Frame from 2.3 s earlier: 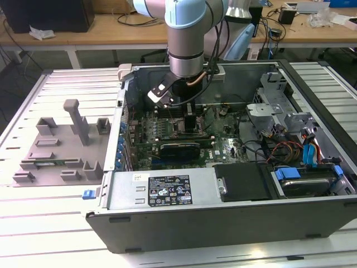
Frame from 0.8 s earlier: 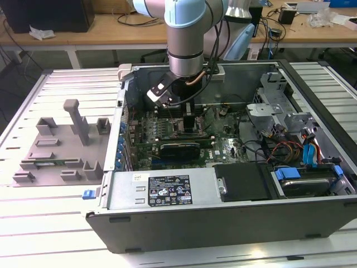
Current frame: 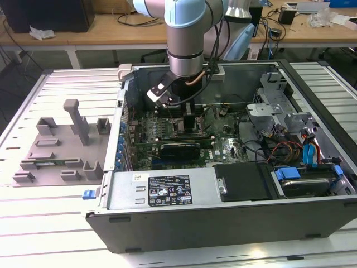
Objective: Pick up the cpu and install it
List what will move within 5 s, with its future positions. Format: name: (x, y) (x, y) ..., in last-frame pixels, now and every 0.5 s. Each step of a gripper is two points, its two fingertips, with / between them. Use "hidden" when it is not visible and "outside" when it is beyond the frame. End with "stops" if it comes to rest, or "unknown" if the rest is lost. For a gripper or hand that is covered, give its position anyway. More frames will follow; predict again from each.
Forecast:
gripper: (189, 134)/(188, 121) (189, 130)/(188, 118) (189, 128)/(188, 115) (189, 128)/(188, 115) (189, 126)/(188, 117) (189, 122)/(189, 121) (189, 121)/(189, 121) (189, 118)/(189, 118) (189, 115)/(189, 114) stops

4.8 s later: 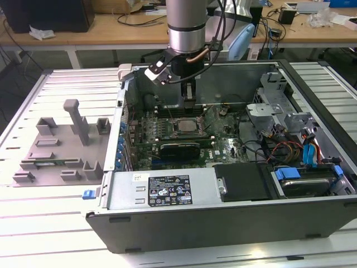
gripper: (189, 114)/(189, 114) (189, 114)/(189, 114) (189, 114)/(189, 114) (189, 112)/(189, 111) (189, 111)/(189, 111) (189, 110)/(189, 110) (189, 106)/(189, 106) (189, 104)/(189, 104) (189, 104)/(189, 104) (192, 104)/(192, 104) (194, 104)/(194, 103)

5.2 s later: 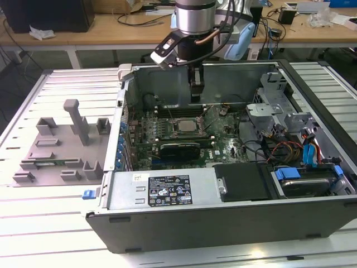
gripper: (195, 104)/(195, 103) (198, 103)/(198, 103) (203, 103)/(203, 103) (211, 103)/(211, 103) (212, 103)/(212, 103) (214, 103)/(214, 103) (215, 103)/(215, 103) (218, 104)/(218, 104) (220, 106)/(220, 106) (224, 109)/(224, 109) (224, 112)/(223, 112)

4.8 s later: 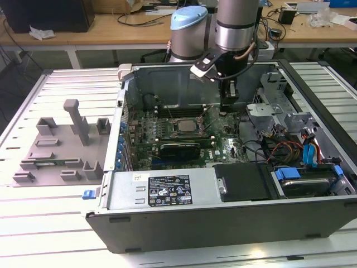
metal CPU socket retention plate: (210, 118) (210, 118) (210, 118) (209, 118) (207, 117) (202, 116) (197, 118) (192, 122) (187, 126) stops
gripper: (224, 111)/(224, 111) (223, 114)/(223, 114) (223, 115)/(223, 114) (222, 115)/(222, 114) (219, 115)/(219, 114) (216, 115)/(215, 114) (210, 115)/(210, 114) (206, 115)/(206, 115) (206, 115)/(205, 115) (205, 115)/(205, 115) (201, 115)/(201, 115)

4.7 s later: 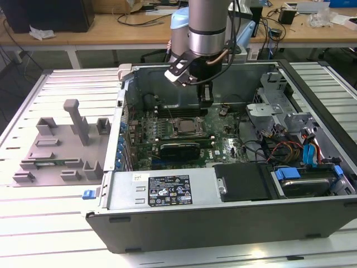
gripper: (204, 115)/(204, 115) (199, 115)/(199, 115) (196, 116)/(196, 116) (193, 117)/(193, 117) stops

